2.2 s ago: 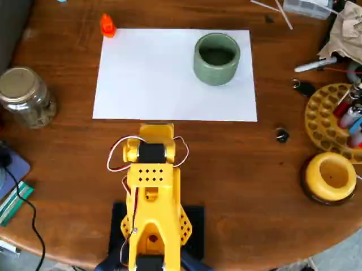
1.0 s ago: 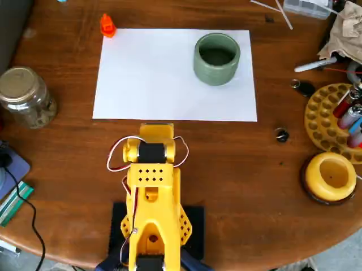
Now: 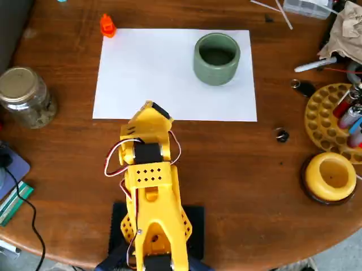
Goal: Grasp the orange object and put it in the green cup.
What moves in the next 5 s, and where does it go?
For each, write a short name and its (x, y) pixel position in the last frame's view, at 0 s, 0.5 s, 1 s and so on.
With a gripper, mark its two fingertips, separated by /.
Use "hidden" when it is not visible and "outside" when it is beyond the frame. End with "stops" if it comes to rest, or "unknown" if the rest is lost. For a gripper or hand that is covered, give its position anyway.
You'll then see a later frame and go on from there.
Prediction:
orange toy boat: (108, 26) (108, 26) (108, 26) (108, 26) (108, 26) (108, 26) (108, 26) (107, 26) (134, 15) (178, 11) (210, 23)
gripper: (145, 106)/(145, 106) (131, 82)/(131, 82) (113, 58)/(113, 58) (107, 36)/(107, 36) (106, 23)/(111, 21) (97, 18)/(116, 14) (96, 19)/(115, 15) (98, 22)/(102, 21) (125, 9)/(128, 9) (179, 4)/(183, 5) (214, 19)/(218, 20)

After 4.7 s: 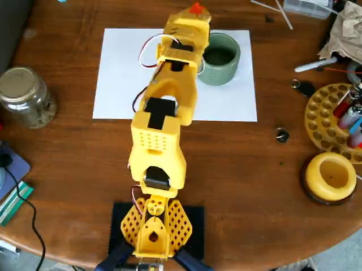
orange toy boat: (195, 14) (216, 29) (219, 41) hidden hidden (214, 59) stops
gripper: (195, 8)/(199, 9) (218, 26)/(222, 27) (217, 36)/(220, 37) (215, 37)/(225, 39) (201, 33)/(201, 33) (162, 84)/(162, 84) (158, 127)/(158, 127) (159, 139)/(159, 139) stops

